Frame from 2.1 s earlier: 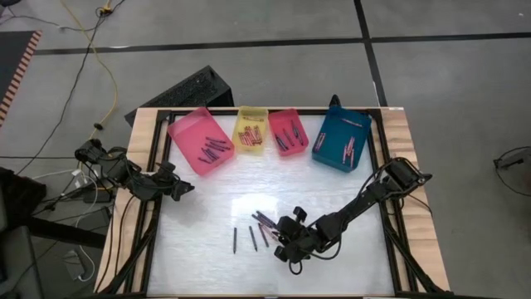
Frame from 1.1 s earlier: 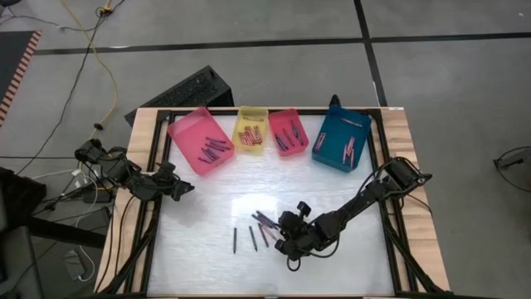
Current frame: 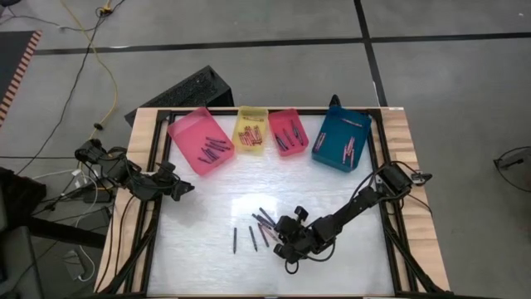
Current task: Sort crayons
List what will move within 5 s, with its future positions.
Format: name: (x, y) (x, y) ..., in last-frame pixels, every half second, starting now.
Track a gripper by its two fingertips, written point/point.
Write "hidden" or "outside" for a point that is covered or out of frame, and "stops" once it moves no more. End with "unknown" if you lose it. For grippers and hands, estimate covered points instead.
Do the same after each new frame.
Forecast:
purple crayon: (268, 217) (271, 209) (262, 204) (246, 201) (228, 172) (222, 155) (220, 141) (217, 136) (216, 144) (214, 148) (214, 149)
dark blue crayon: (266, 222) (267, 221) (261, 217) (250, 210) hidden hidden hidden (305, 178) stops
robot's right gripper: (275, 230)/(278, 226) (277, 229)/(277, 228) (276, 228)/(276, 228) (256, 205)/(256, 205) (236, 178)/(236, 177) (230, 156)/(230, 156) (230, 141)/(230, 141) (217, 140)/(217, 140) (217, 148)/(217, 147) (215, 150)/(218, 146) (246, 141)/(249, 136)

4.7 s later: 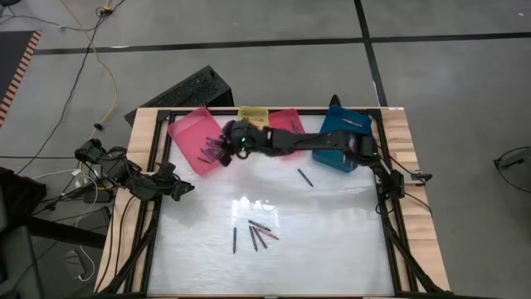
robot's right gripper: (216, 142)/(220, 137) (277, 158)/(280, 153) (307, 186)/(310, 180) (310, 182)/(313, 177) (309, 185)/(313, 180) (309, 182)/(312, 178) (309, 182)/(312, 178) (306, 185)/(307, 185) (304, 192)/(304, 192) (306, 201)/(307, 201) (314, 192)/(316, 190)

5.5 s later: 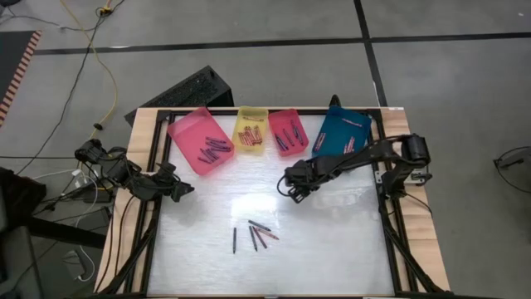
robot's right gripper: (302, 189)/(309, 183) (305, 194)/(309, 191) (307, 194)/(307, 194) (302, 194)/(302, 194) (290, 187)/(290, 187) (286, 180)/(286, 180) (279, 164)/(279, 164) (277, 154)/(277, 154) (275, 142)/(275, 142) (291, 136)/(291, 136) (296, 140)/(296, 140)

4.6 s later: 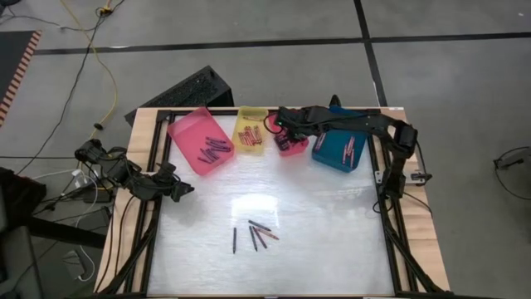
robot's left gripper: (191, 187)/(194, 189) (191, 187)/(194, 189) (191, 187)/(194, 190) (191, 188)/(194, 190) (191, 188)/(194, 190) (191, 188)/(194, 190) (191, 188)/(194, 190) (191, 187)/(194, 189) (194, 193)/(196, 193) (197, 198)/(196, 195) (199, 196)/(199, 194)
robot's right gripper: (293, 136)/(293, 136) (296, 139)/(296, 139) (295, 141)/(299, 139) (285, 128)/(290, 126) (259, 156)/(261, 152) (246, 199)/(247, 193) (243, 230)/(244, 225) (247, 243)/(249, 237) (246, 242)/(249, 236) (251, 238)/(254, 232) (273, 246)/(275, 240)

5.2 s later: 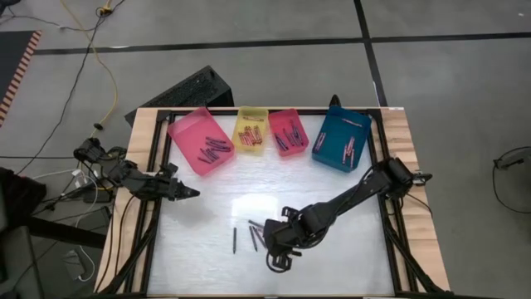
robot's left gripper: (199, 194)/(200, 193) (200, 196)/(200, 198) (203, 202)/(199, 207) (208, 211)/(204, 216) (213, 213)/(211, 219) (214, 208)/(213, 213) (214, 204)/(214, 209) (215, 195)/(215, 199) (214, 187)/(215, 190) (219, 189)/(220, 191) (222, 188)/(223, 189)
robot's right gripper: (275, 247)/(276, 240) (273, 243)/(275, 237) (275, 241)/(276, 234) (272, 240)/(274, 234) (272, 239)/(273, 236) (275, 240)/(275, 240) (283, 226)/(283, 226) (320, 163)/(320, 163) (351, 139)/(352, 139) (351, 145)/(351, 145) (341, 141)/(345, 141)

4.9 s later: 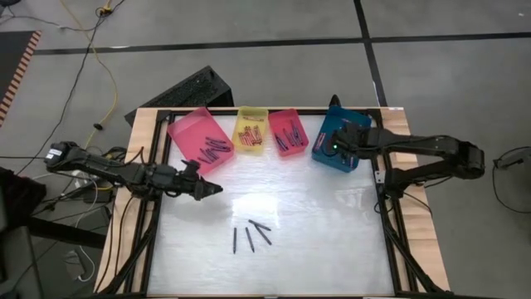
robot's left gripper: (222, 187)/(223, 188) (222, 186)/(223, 188) (221, 187)/(222, 190) (225, 172)/(224, 176) (217, 165)/(217, 174) (210, 168)/(213, 175) (216, 180)/(214, 189) (214, 172)/(214, 181) (213, 165)/(213, 174) (207, 160)/(206, 171) (206, 150)/(207, 160)
robot's right gripper: (342, 143)/(345, 142) (321, 134)/(325, 134) (283, 144)/(285, 142) (274, 211)/(275, 208) (279, 233)/(280, 228) (264, 228)/(265, 222) (261, 220)/(262, 215) (264, 221)/(265, 215) (267, 229)/(268, 223) (263, 227)/(264, 221) (267, 231)/(267, 225)

